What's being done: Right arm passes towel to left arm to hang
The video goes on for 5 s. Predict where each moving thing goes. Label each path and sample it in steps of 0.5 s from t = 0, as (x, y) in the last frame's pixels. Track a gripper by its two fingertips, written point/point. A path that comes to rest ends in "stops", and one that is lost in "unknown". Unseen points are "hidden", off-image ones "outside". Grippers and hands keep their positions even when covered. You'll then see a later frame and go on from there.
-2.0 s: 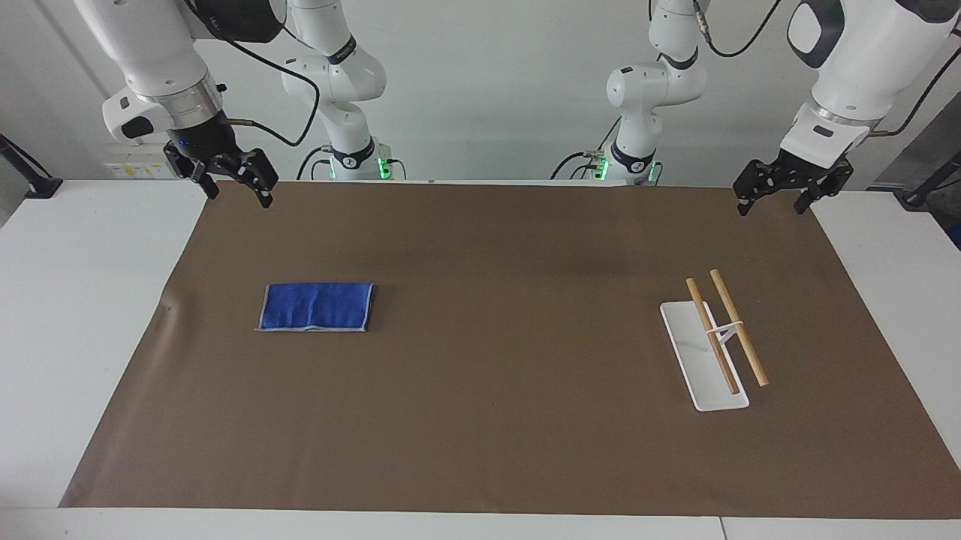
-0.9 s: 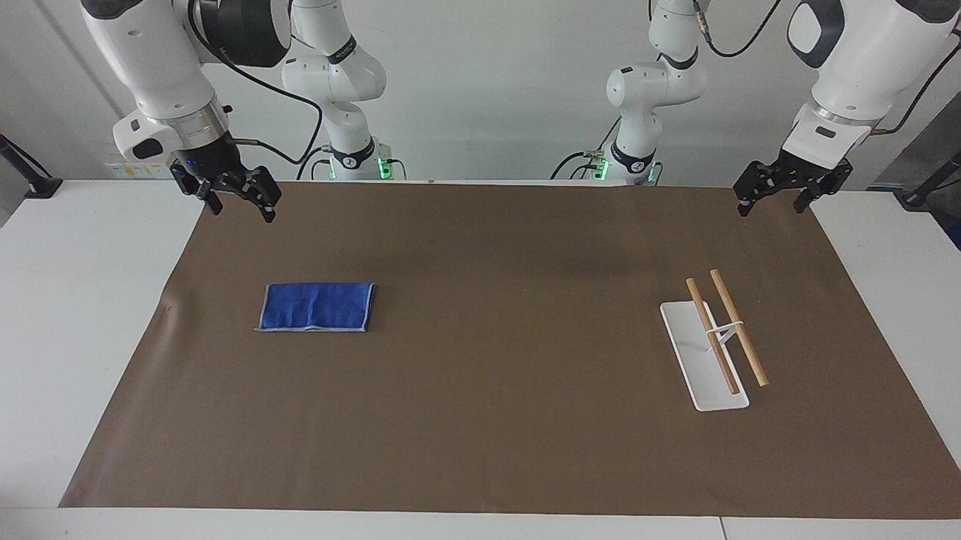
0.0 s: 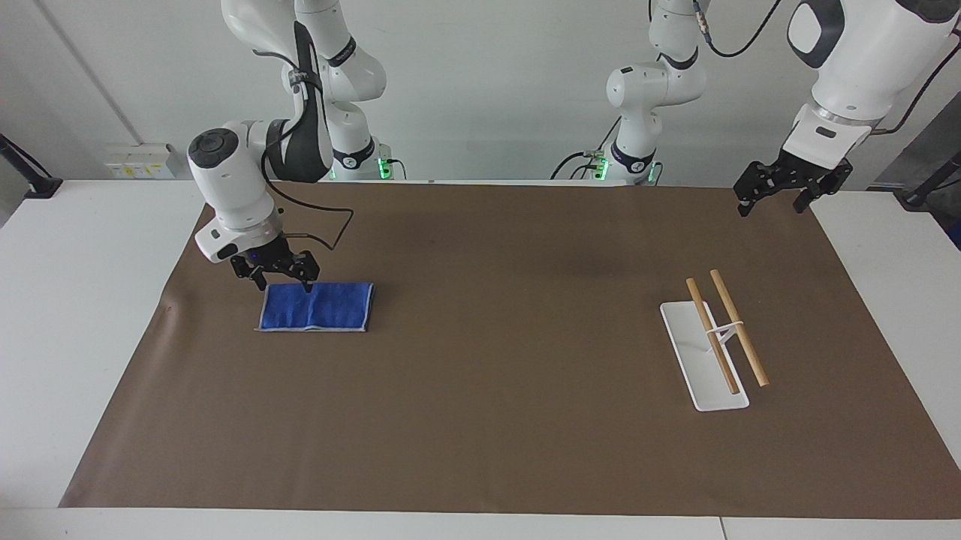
blue towel: (315, 306) (315, 306) (315, 306) (317, 307) (328, 308) (358, 298) (403, 280) (475, 272) (536, 278) (548, 279) (555, 278)
robot's left gripper: (746, 212)/(798, 209) (747, 214)/(796, 207) (747, 214)/(796, 207) (745, 213)/(796, 208) (746, 213)/(797, 208) (743, 212)/(794, 208) (734, 216)/(781, 208) (701, 254)/(724, 234) (677, 268)/(674, 243) (607, 274)/(599, 249) (590, 281)/(582, 258)
robot's right gripper: (265, 287)/(308, 289) (278, 304)/(319, 304) (281, 309)/(321, 308) (289, 312)/(319, 311) (308, 308)/(311, 308) (335, 288)/(337, 288) (385, 271)/(387, 271) (456, 263)/(456, 265) (515, 270)/(515, 272) (527, 272)/(526, 274) (532, 269)/(532, 271)

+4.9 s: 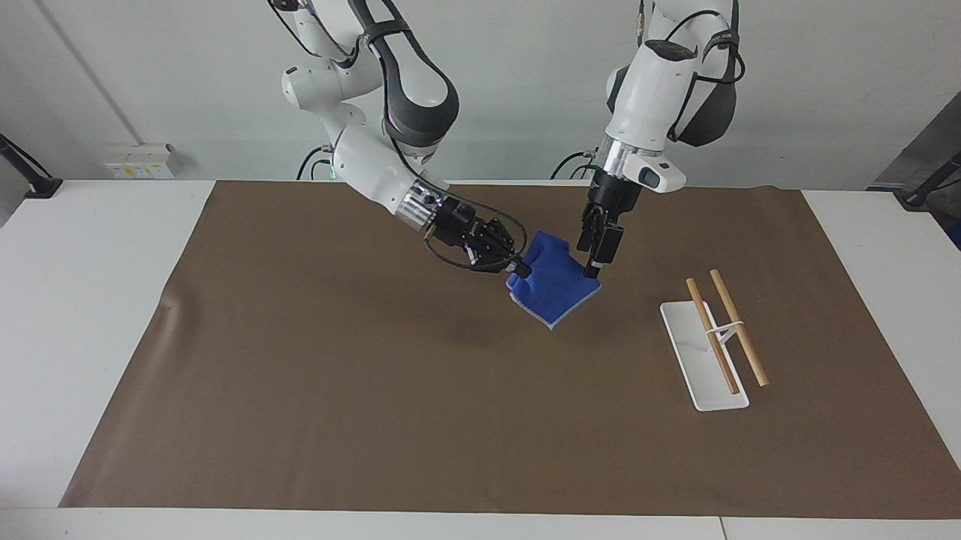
blue towel: (554, 279) (560, 275) (563, 276) (637, 302) (714, 320) (763, 327) (763, 335) (753, 348) (757, 360) (749, 357) (736, 351)
robot's left gripper: (591, 276)/(583, 252) (586, 286)/(580, 273) (591, 284)/(591, 283) (661, 303)/(661, 302) (738, 314)/(737, 313) (809, 323)/(808, 323) (824, 326)/(823, 325) (796, 353)/(795, 352) (804, 360)/(803, 360) (796, 355)/(796, 355) (780, 339)/(780, 338)
robot's right gripper: (529, 271)/(529, 273) (536, 267)/(536, 269) (536, 267)/(536, 269) (508, 277)/(514, 288) (448, 303)/(480, 303) (358, 306)/(402, 307) (299, 268)/(347, 275) (246, 202)/(296, 211) (228, 197)/(280, 205) (218, 189)/(268, 198) (210, 188)/(259, 197)

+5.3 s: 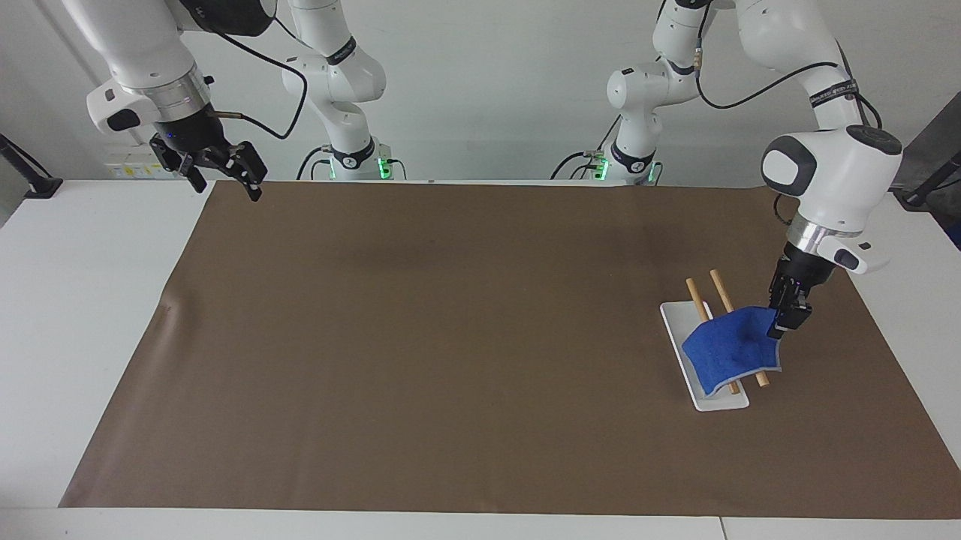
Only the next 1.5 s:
robot's left gripper: (776, 337)/(772, 323) (788, 330)/(784, 313) (794, 320)/(799, 305) (772, 288)/(790, 279)

